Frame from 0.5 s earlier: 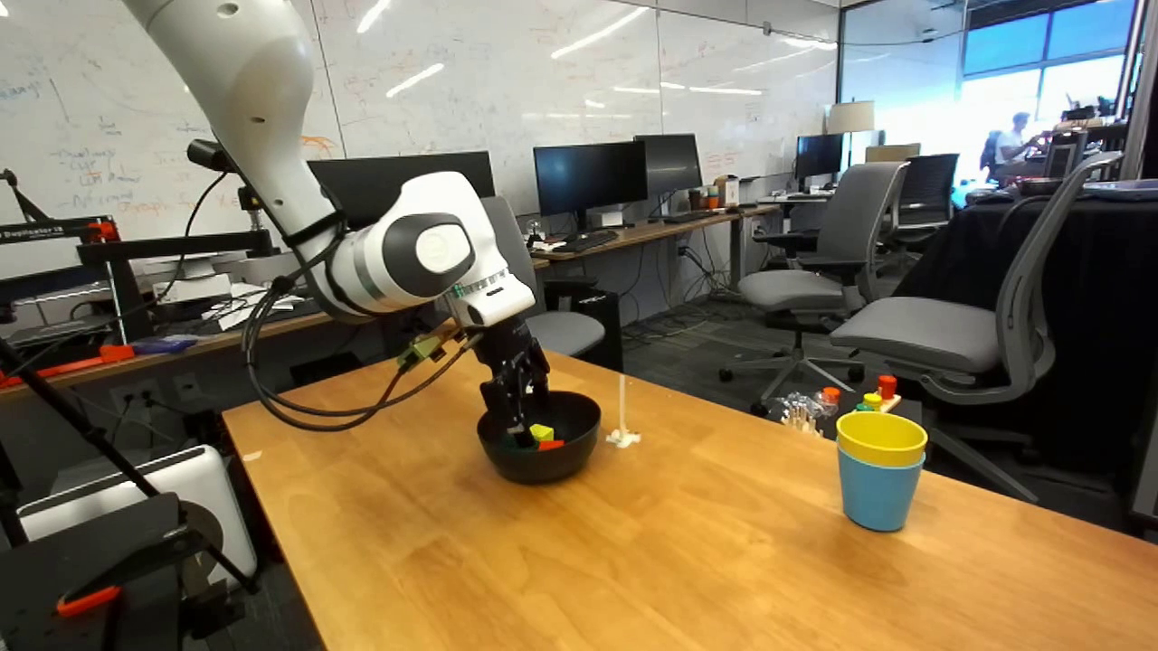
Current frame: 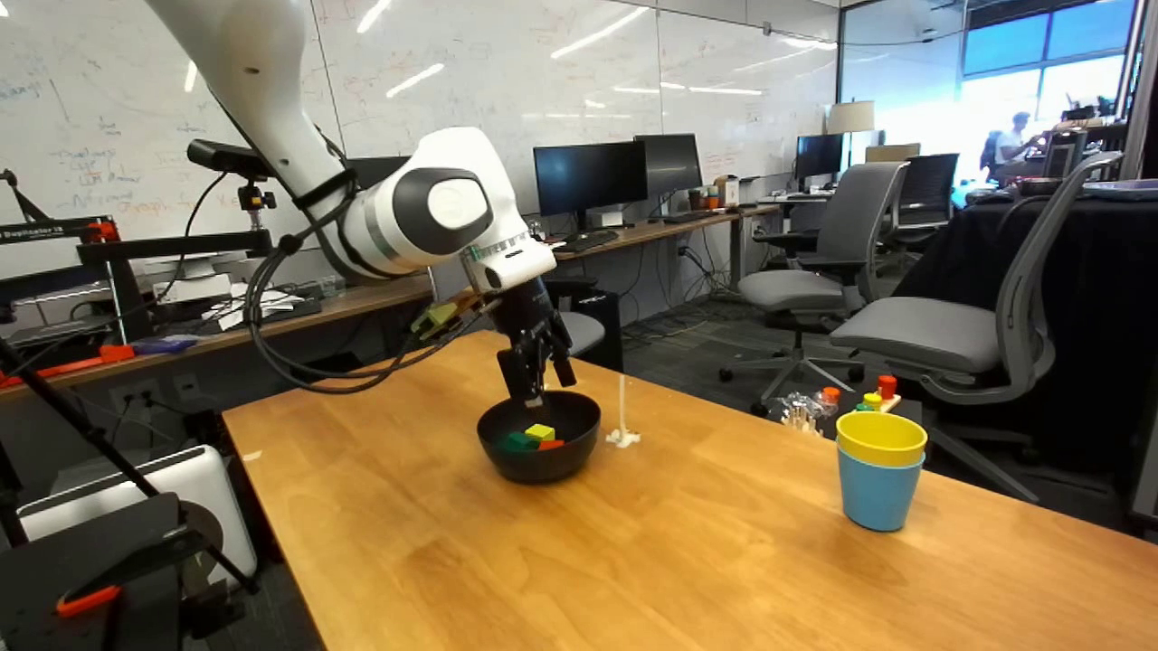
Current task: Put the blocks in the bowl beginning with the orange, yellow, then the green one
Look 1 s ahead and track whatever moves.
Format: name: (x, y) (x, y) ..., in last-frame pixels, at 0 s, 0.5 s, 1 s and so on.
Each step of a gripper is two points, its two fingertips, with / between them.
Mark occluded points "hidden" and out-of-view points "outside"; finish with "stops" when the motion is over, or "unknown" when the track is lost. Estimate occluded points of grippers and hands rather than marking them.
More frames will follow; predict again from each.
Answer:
gripper: (548, 419)/(569, 387) (541, 362)/(550, 336) (478, 275)/(473, 257)

